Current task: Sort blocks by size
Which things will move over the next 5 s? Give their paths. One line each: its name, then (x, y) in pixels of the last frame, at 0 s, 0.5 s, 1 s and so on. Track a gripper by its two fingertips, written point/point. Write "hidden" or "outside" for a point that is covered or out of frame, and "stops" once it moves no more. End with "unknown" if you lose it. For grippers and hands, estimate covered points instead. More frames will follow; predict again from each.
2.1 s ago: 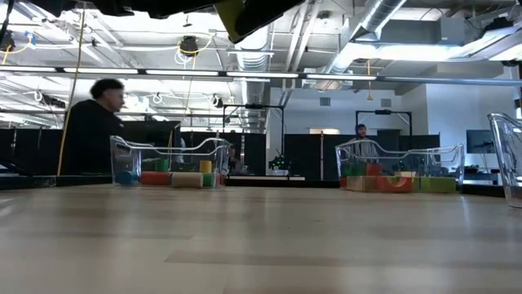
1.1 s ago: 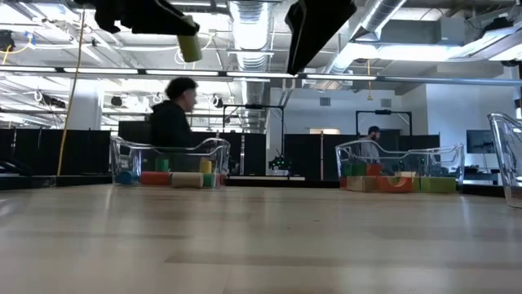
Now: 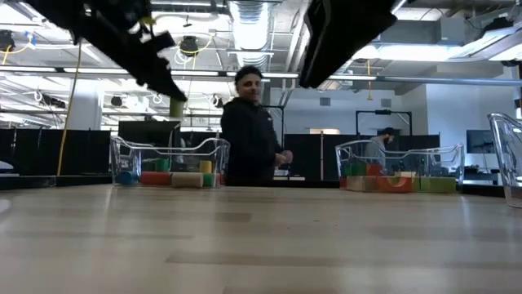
yellow-green cylinder block: (177, 105) (171, 141) (179, 163) hidden hidden hidden hidden hidden hidden hidden hidden
robot's left gripper: (181, 97)/(183, 98) (176, 135)/(179, 136) (172, 143)/(179, 144) (175, 105)/(184, 103) (155, 27)/(148, 10) (146, 34)/(129, 18) (145, 29)/(124, 15) (140, 47)/(120, 35) (128, 59)/(107, 46) (127, 60)/(106, 46) (127, 64)/(105, 51)
robot's right gripper: (312, 89)/(302, 88) (300, 82)/(292, 82) (300, 81)/(292, 82) (300, 81)/(292, 82) (304, 70)/(291, 66) outside outside (466, 3)/(446, 15) (473, 14)/(454, 28) outside/(452, 12) outside

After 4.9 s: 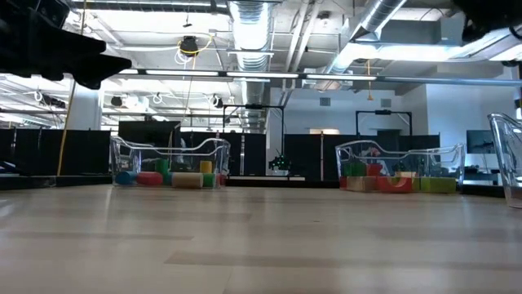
robot's right gripper: outside (448, 11)/(435, 23) (437, 20)/(428, 32) stops

